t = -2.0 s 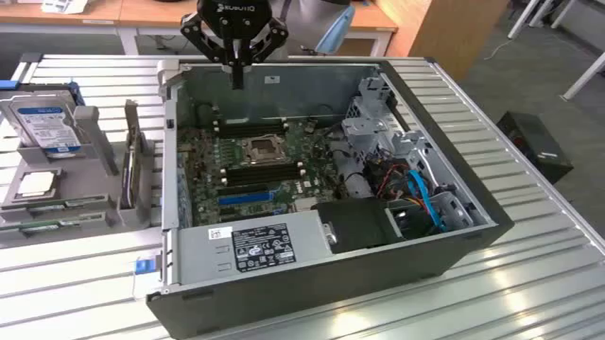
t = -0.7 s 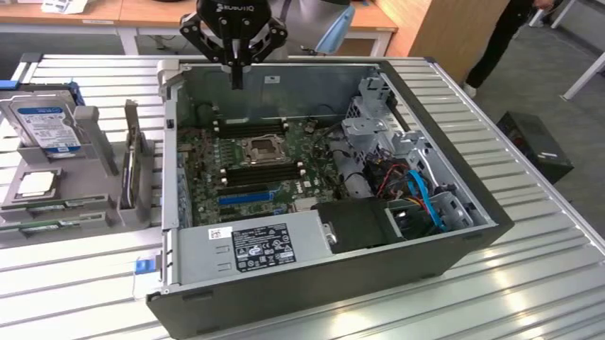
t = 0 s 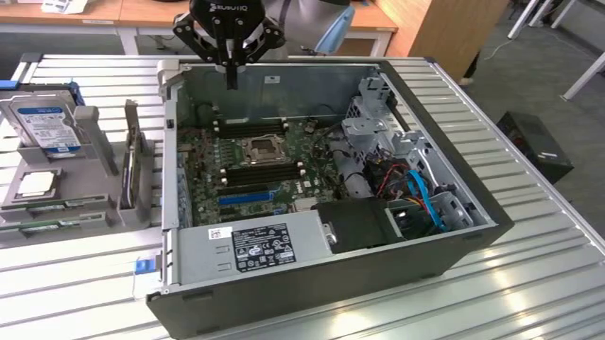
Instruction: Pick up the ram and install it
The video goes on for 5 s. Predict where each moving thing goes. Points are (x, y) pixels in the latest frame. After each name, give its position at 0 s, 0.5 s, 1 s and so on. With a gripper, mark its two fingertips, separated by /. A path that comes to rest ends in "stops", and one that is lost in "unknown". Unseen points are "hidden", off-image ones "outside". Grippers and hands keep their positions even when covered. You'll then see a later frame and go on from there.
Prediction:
black two-finger gripper: (230, 89)/(235, 89) (225, 89)/(231, 89) (220, 90)/(226, 90) (214, 90)/(220, 90) (208, 90)/(214, 90) (201, 90)/(207, 90) (195, 90)/(200, 90) (186, 90)/(192, 90) (178, 91)/(184, 90) (170, 91)/(176, 90) (162, 92)/(168, 91)

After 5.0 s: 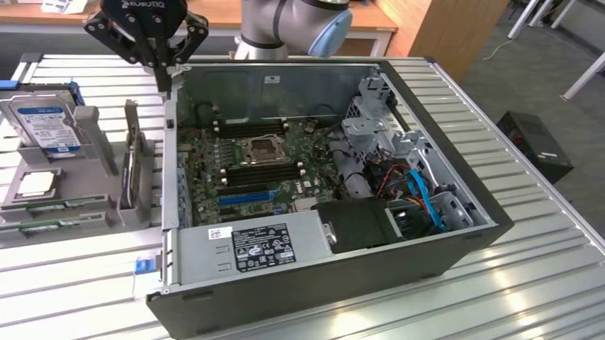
black two-finger gripper: (162, 92)/(168, 91) (153, 92)/(160, 91) (144, 92)/(151, 92) (136, 92)/(142, 92) (127, 92)/(134, 92) (118, 93)/(125, 92) (108, 93)/(115, 92) (99, 93)/(105, 93) (89, 93)/(96, 93) (79, 94)/(86, 93) (69, 94)/(76, 93)

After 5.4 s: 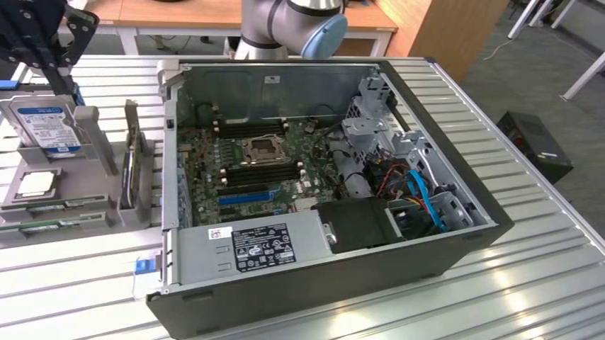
black two-finger gripper: (61, 94)/(68, 93) (50, 95)/(57, 94) (39, 95)/(47, 94) (29, 95)/(36, 94) (17, 95)/(25, 95) (8, 96)/(15, 95) (0, 96)/(6, 95) outside outside outside outside

